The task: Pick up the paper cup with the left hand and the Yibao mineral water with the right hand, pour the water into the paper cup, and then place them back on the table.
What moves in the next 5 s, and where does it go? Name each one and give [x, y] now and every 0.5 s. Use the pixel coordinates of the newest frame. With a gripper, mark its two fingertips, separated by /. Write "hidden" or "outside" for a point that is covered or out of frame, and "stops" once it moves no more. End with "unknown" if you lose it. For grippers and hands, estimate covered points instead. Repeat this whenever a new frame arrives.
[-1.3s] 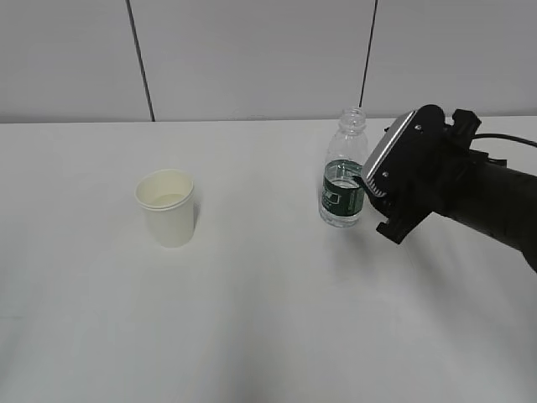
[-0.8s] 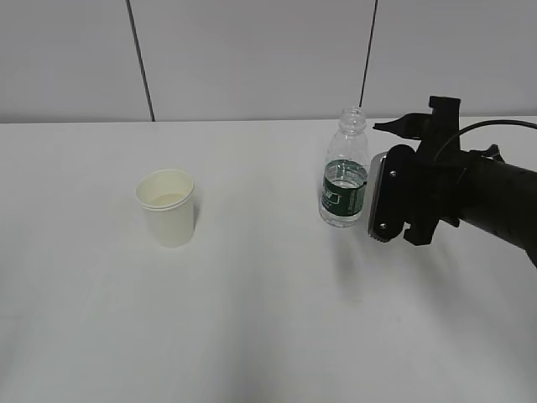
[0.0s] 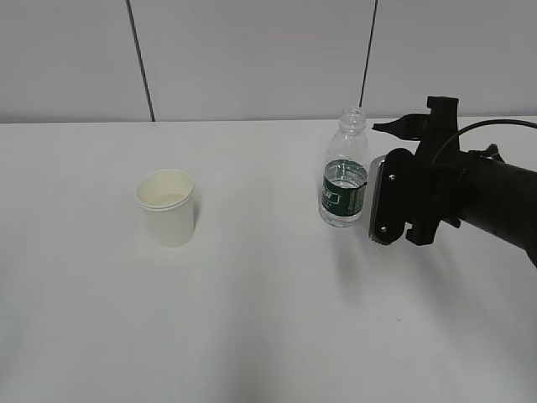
robot's right gripper: [370, 181]/[375, 131] [378, 179]/[387, 129] [385, 161]/[416, 118] [396, 153]/[444, 141] [392, 170]/[438, 160] [390, 185]/[436, 173] [393, 215]/[435, 190] [419, 259]/[446, 218] [533, 274]/outside outside outside

